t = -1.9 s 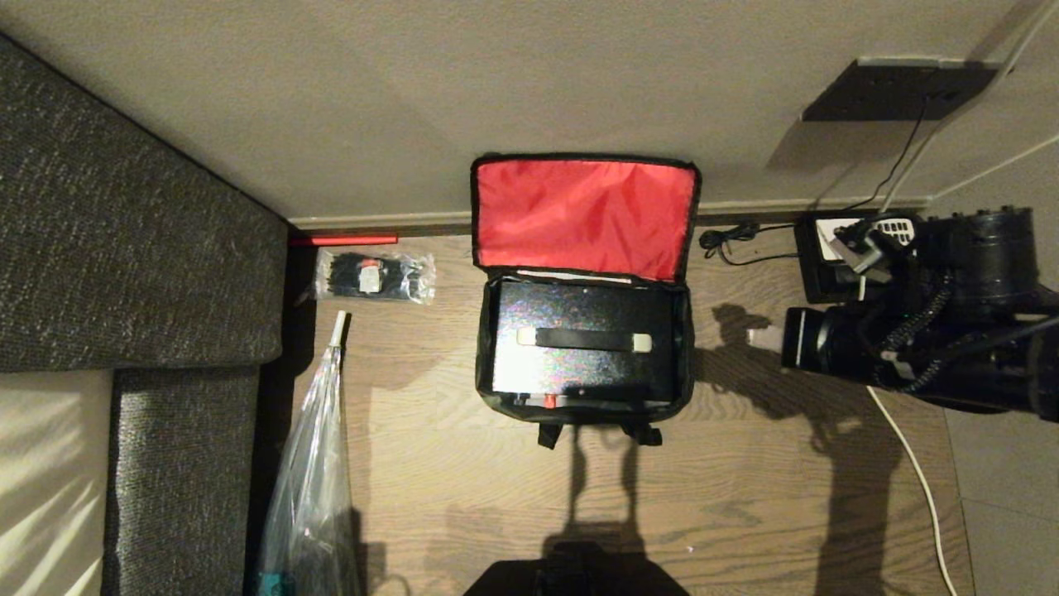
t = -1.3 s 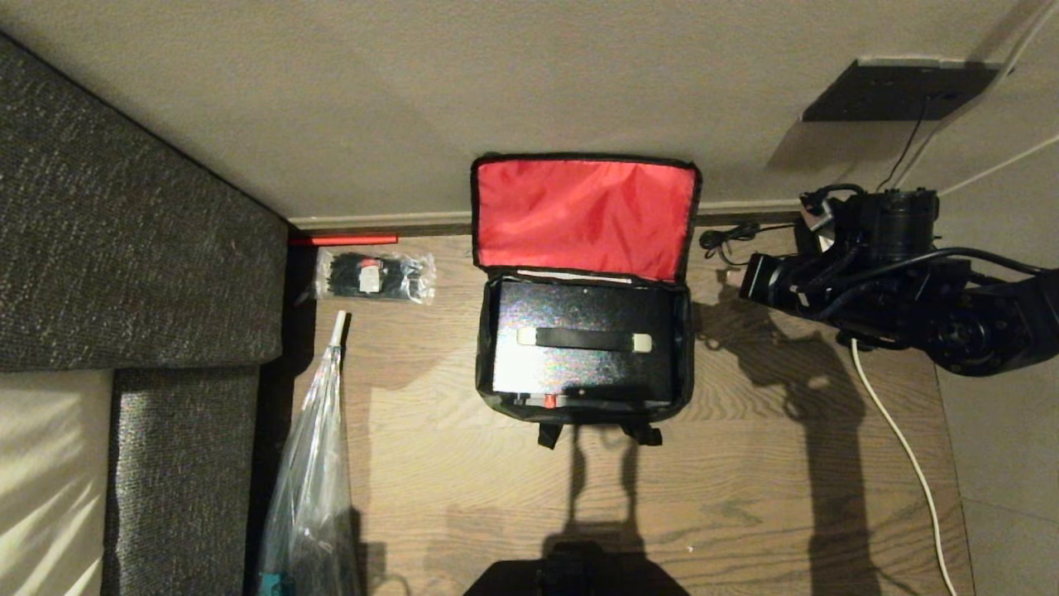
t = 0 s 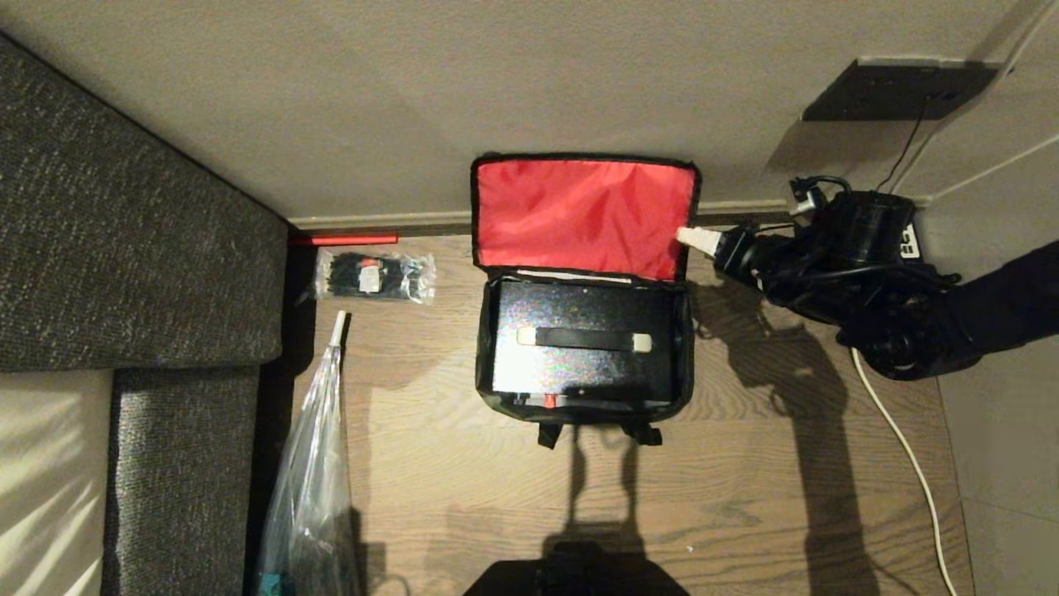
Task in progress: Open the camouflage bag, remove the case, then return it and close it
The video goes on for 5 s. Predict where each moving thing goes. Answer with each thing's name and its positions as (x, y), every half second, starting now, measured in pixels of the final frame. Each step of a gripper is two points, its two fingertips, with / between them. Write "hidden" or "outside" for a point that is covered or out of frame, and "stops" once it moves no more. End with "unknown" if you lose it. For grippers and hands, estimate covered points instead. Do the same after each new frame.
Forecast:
camouflage bag: (586, 291) (586, 291) (586, 291) (586, 292) (587, 293) (586, 305) (583, 329) (579, 339) stops
robot's right gripper: (681, 221)/(712, 237) (669, 198)/(701, 216) (670, 194)/(697, 208) (683, 203)/(684, 203) (685, 213)/(686, 213) (687, 243)/(688, 243) (689, 275)/(692, 274) (679, 330)/(700, 314) (720, 391)/(742, 356) (825, 428)/(829, 408) (1012, 560)/(1014, 559)

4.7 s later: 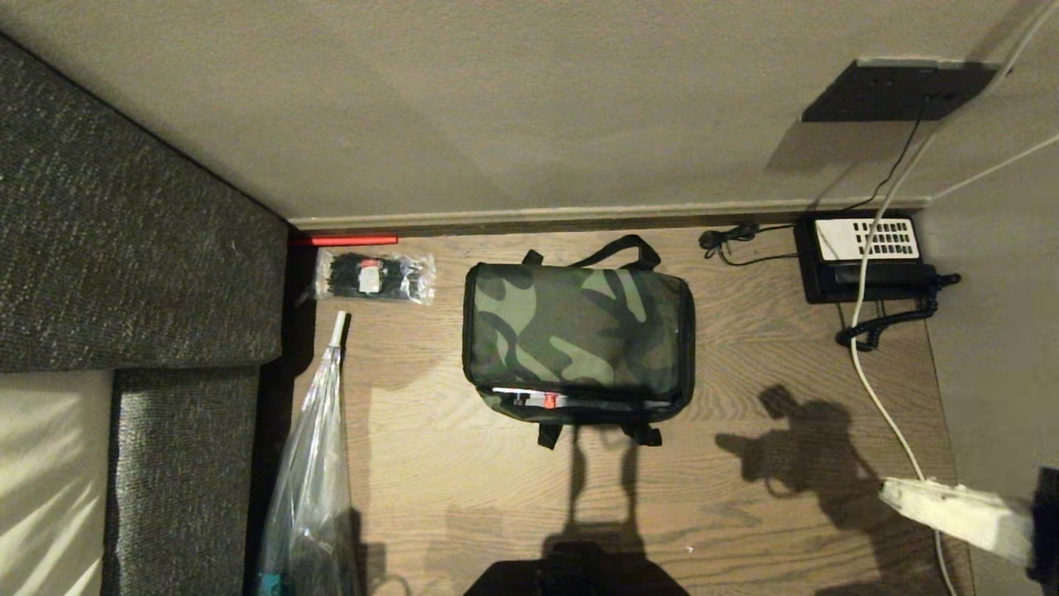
camouflage bag: (579, 341) (579, 341) (579, 341) (579, 341) (579, 341) (579, 342) (578, 349) (575, 368) (573, 390) (571, 411) (571, 433)
robot's right gripper: (885, 455)/(885, 454) outside outside outside stops

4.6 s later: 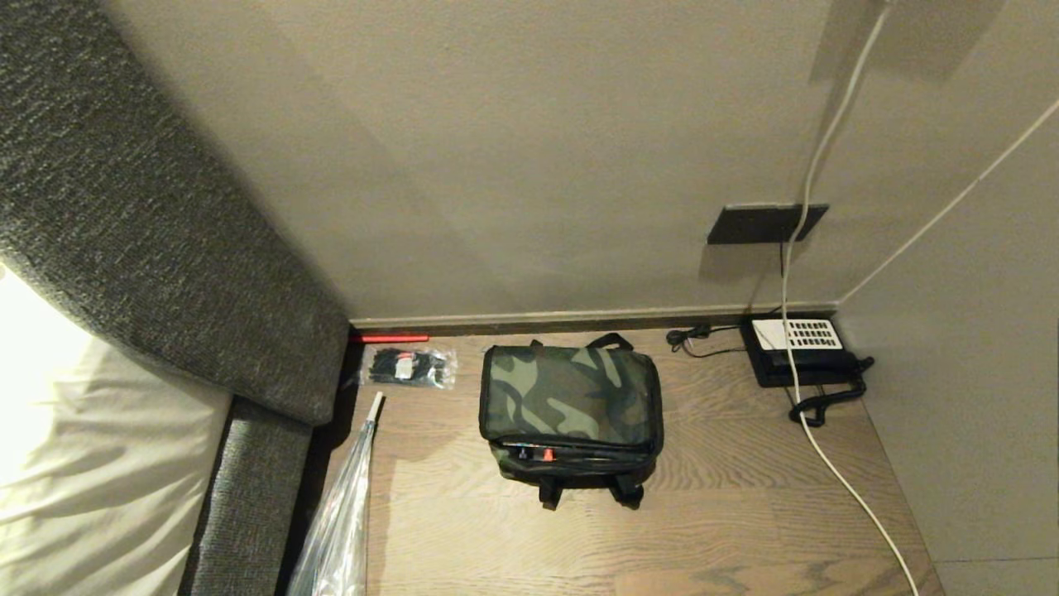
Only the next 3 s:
camouflage bag: (571, 416) (571, 438) (569, 461) (569, 485) (570, 498) (570, 507) (571, 517)

